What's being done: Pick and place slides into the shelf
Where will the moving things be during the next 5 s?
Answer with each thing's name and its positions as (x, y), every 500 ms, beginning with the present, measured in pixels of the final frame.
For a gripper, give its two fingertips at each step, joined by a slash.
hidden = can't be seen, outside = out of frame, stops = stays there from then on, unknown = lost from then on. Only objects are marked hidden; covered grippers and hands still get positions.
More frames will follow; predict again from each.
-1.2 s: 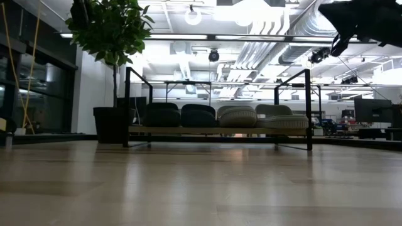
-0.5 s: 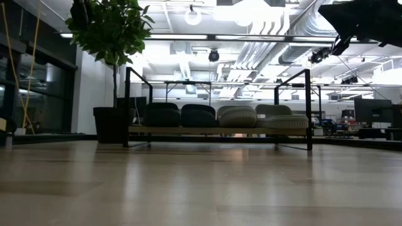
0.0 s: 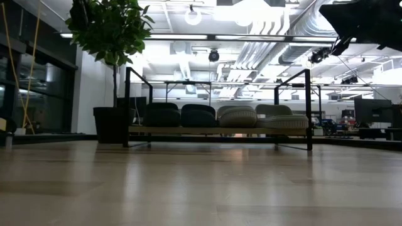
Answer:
robot's left gripper: outside outside outside outside outside outside outside outside outside (93, 14)/(93, 14) (91, 27)/(91, 27)
robot's right gripper: (320, 8)/(320, 8) (309, 45)/(309, 45) (308, 62)/(308, 62) stops

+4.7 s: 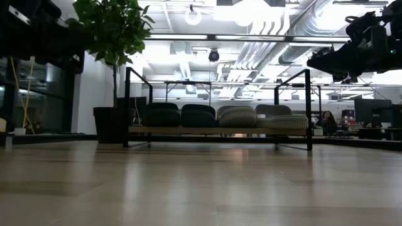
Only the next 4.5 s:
robot's left gripper: (93, 25)/(93, 25) (83, 24)/(83, 24) stops

